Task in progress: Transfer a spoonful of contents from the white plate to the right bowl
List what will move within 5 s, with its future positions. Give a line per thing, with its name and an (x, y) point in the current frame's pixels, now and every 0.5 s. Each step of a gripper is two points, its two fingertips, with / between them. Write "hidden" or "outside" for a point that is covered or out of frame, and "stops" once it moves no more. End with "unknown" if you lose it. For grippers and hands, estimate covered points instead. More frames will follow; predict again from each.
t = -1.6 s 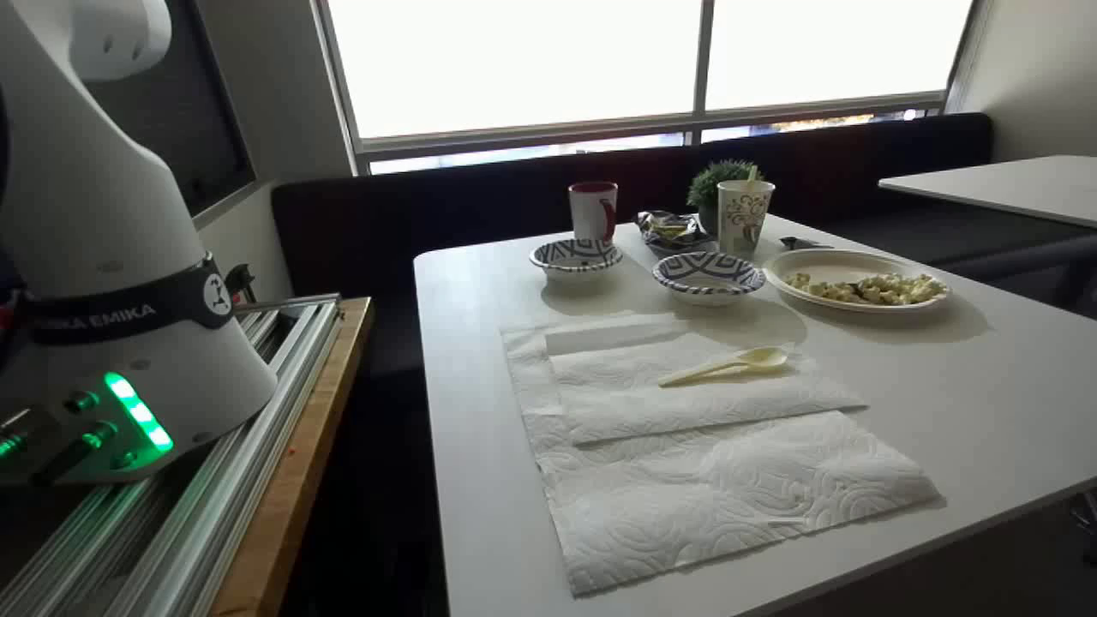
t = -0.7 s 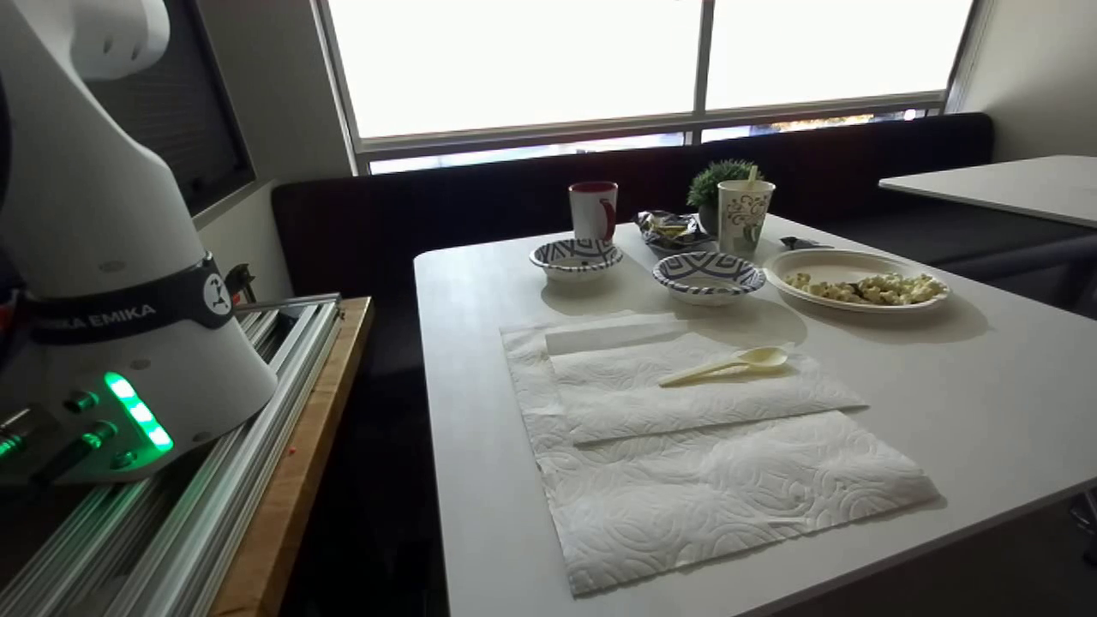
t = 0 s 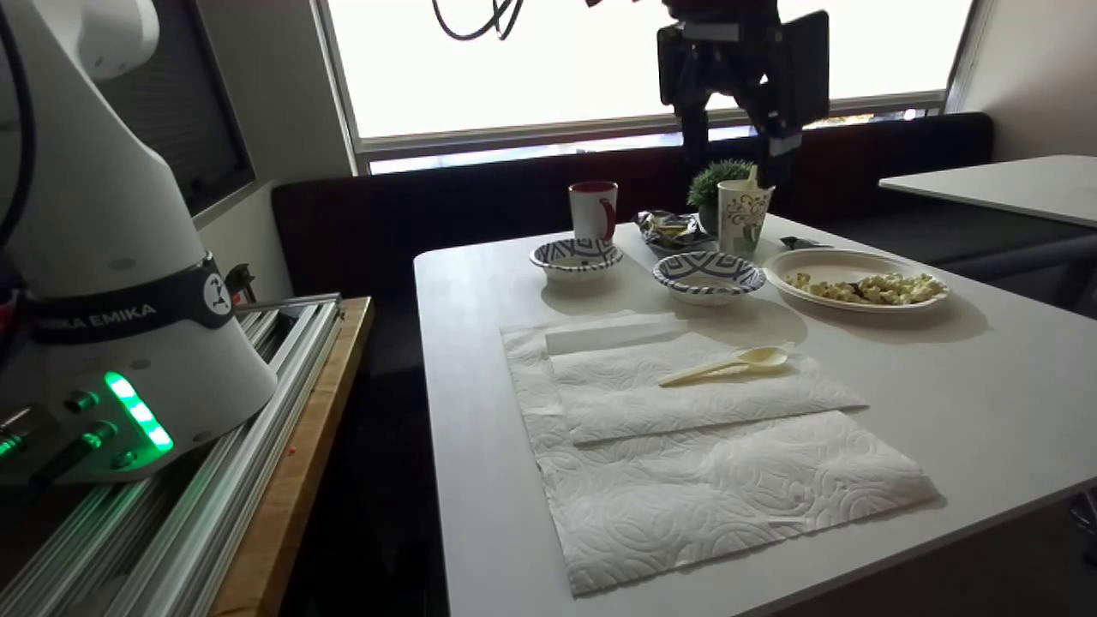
gripper: (773, 185)/(702, 160) (776, 277)/(712, 248) (782, 300)/(718, 271) (780, 302)/(718, 275) (761, 329)/(707, 296) (759, 371)/(713, 329) (749, 378)/(713, 344) (742, 371)/(715, 348) (746, 365)/(720, 345) (744, 362)/(723, 347) (738, 358)/(724, 349)

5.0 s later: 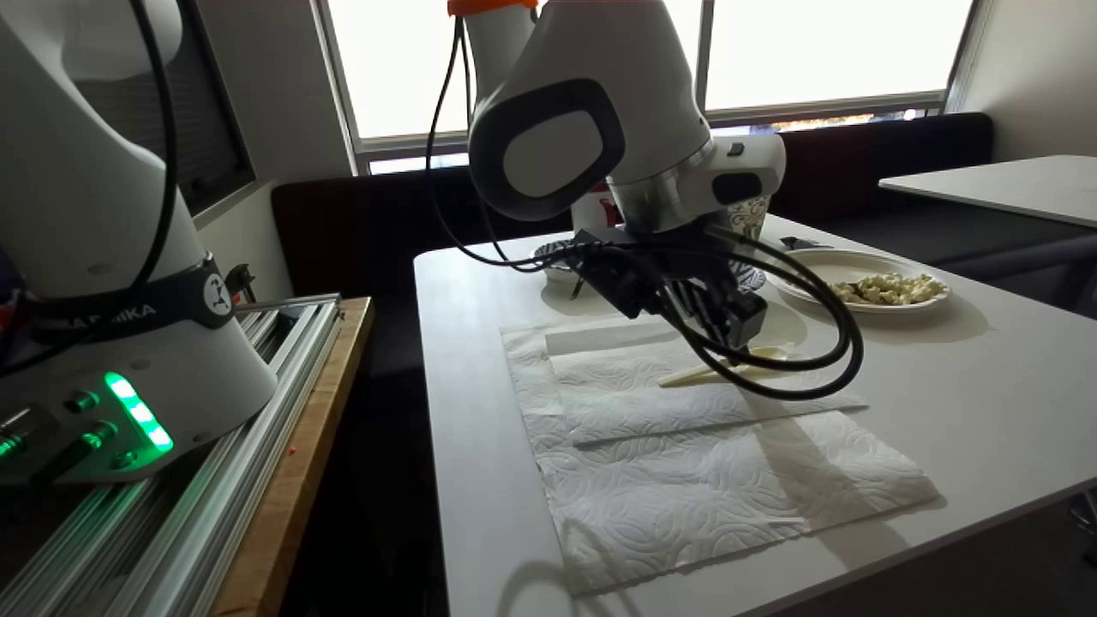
pale yellow plastic spoon: (734, 365) (734, 366) (731, 364) (726, 358) (720, 351) (733, 322) (758, 276) (783, 225) (814, 147) (847, 156) (866, 168)
gripper: (738, 358)/(724, 349) (741, 360)/(720, 346) (739, 364)/(718, 350) (730, 360)/(723, 355) (732, 340)/(723, 337) (723, 343)/(713, 339) (737, 323)/(726, 321) (794, 220)/(778, 221) (825, 127)/(808, 130) (865, 163)/(847, 165) (885, 155)/(867, 157)

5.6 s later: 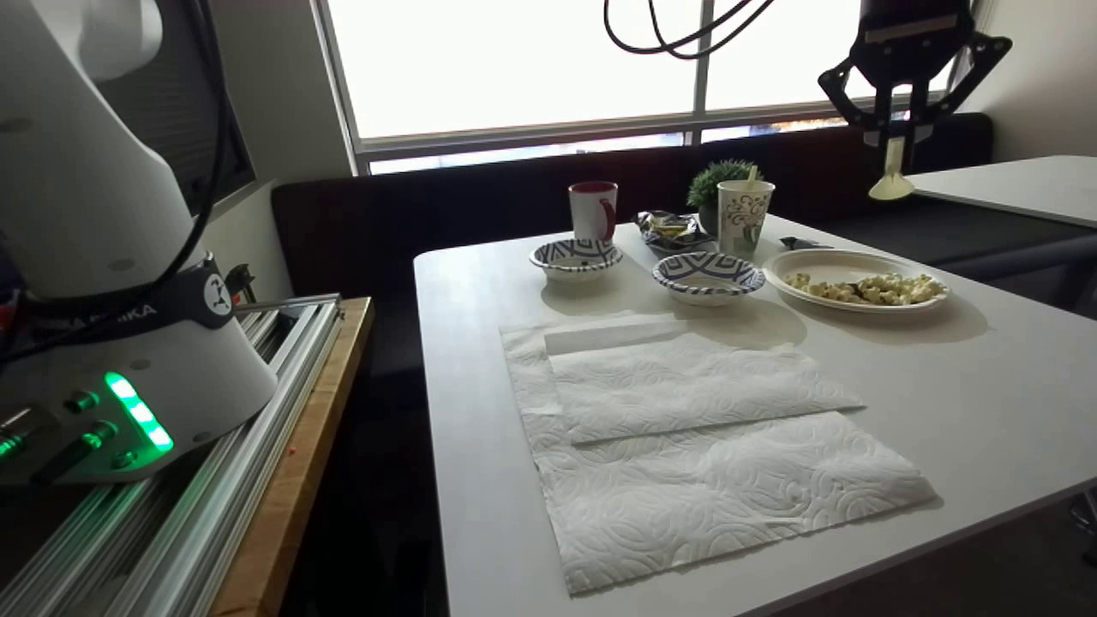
pale yellow plastic spoon: (893, 175) (921, 212) (938, 246) (946, 266) (947, 272) (946, 277) (944, 281) (941, 280) (934, 281) stops
spoonful of yellowish food pieces: (908, 288) (908, 288) (908, 288) (908, 288) (908, 288) (908, 288) (904, 288) (901, 286) (896, 286) (892, 283) (887, 281)
gripper: (906, 171)/(889, 172) (931, 209)/(914, 210) (954, 247)/(938, 248) (959, 262)/(944, 263) (957, 265)/(943, 267) (958, 271)/(944, 273) (956, 275)/(942, 277) (950, 272)/(937, 274) (944, 276)/(931, 278) (939, 275)/(926, 277) (933, 273)/(921, 276)

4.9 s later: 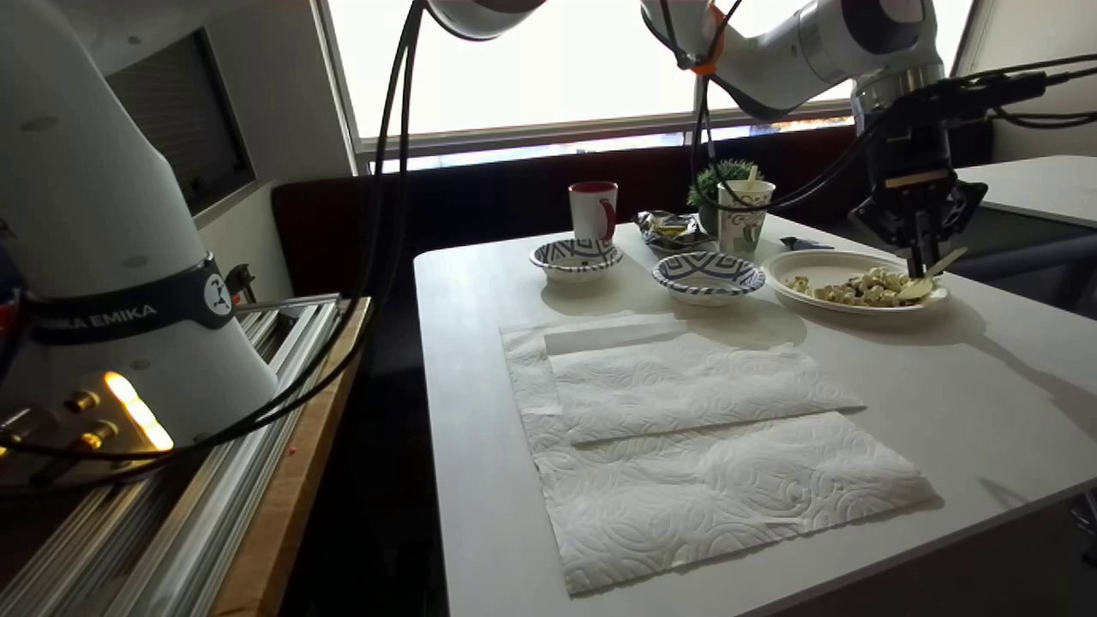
pale yellow plastic spoon: (927, 278) (920, 279) (917, 276) (917, 276) (912, 276) (907, 276) stops
spoonful of yellowish food pieces: (888, 281) (881, 277) (876, 274) (876, 274) (874, 273) (872, 273) stops
gripper: (933, 273)/(921, 275) (924, 278)/(912, 279) (925, 272)/(913, 273) (925, 272)/(913, 273) (922, 271)/(910, 273) stops

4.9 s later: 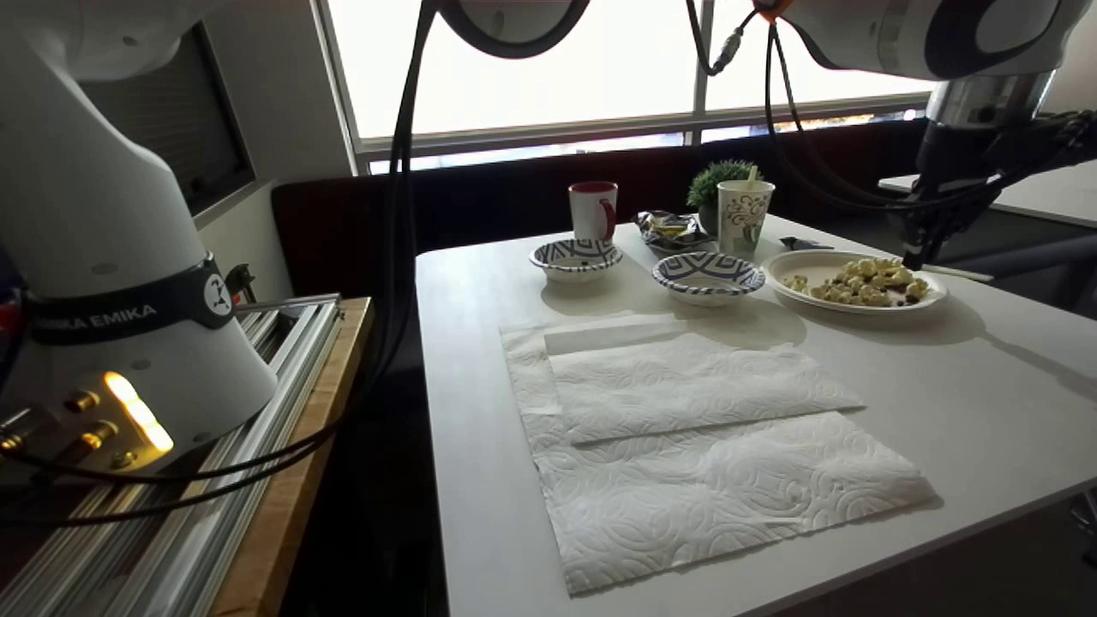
pale yellow plastic spoon: (914, 271) (885, 264) (818, 259) (774, 248) (756, 243) (756, 244) (762, 246) (762, 247) (752, 247) (742, 247) (738, 238)
spoonful of yellowish food pieces: (874, 267) (847, 263) (782, 261) (737, 249) (719, 244) (721, 250) (727, 256) (728, 260) (723, 263) (717, 267) (713, 271)
gripper: (922, 267)/(913, 269) (886, 264)/(880, 266) (814, 261)/(811, 262) (772, 245)/(770, 246) (753, 239)/(752, 241) (759, 239)/(758, 243) (757, 241)/(757, 245) (765, 246)/(766, 250) (756, 252)/(758, 257) (739, 246)/(742, 251) (740, 235)/(744, 240)

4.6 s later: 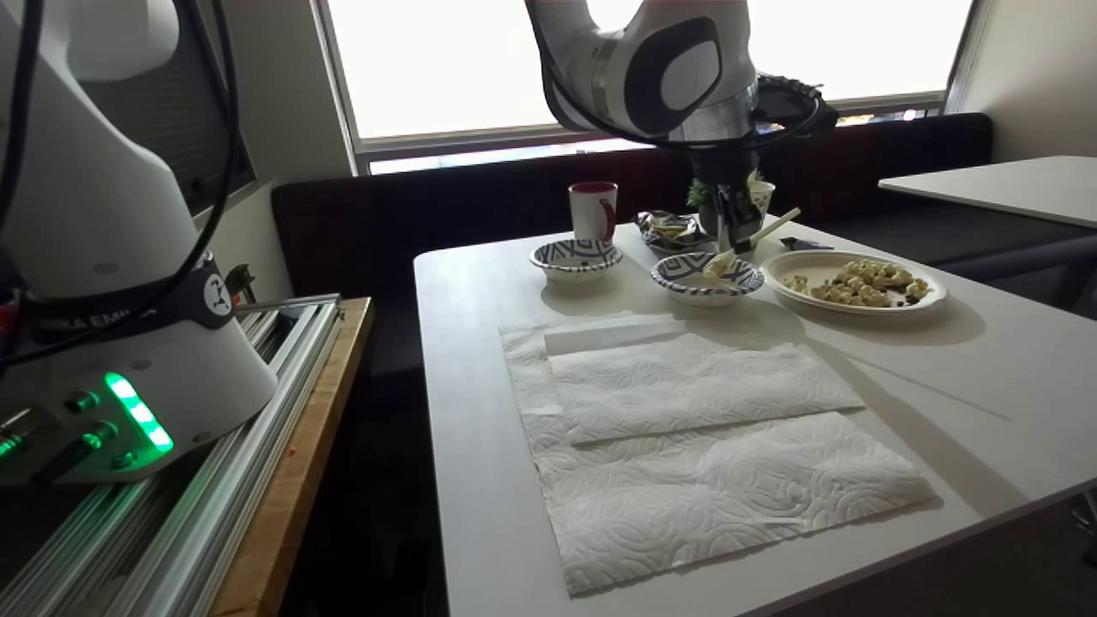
pale yellow plastic spoon: (740, 247) (738, 235) (735, 224) (715, 208) (704, 195) (704, 199) (728, 205) (749, 225) (747, 268) (743, 308) (738, 343)
gripper: (738, 245)/(741, 250) (739, 233)/(743, 238) (737, 218)/(742, 223) (708, 206)/(710, 211) (702, 190)/(701, 196) (713, 192)/(708, 198) (721, 202)/(715, 207) (752, 210)/(747, 214) (740, 272)/(736, 275) (746, 306)/(742, 310) (752, 328)/(745, 335)

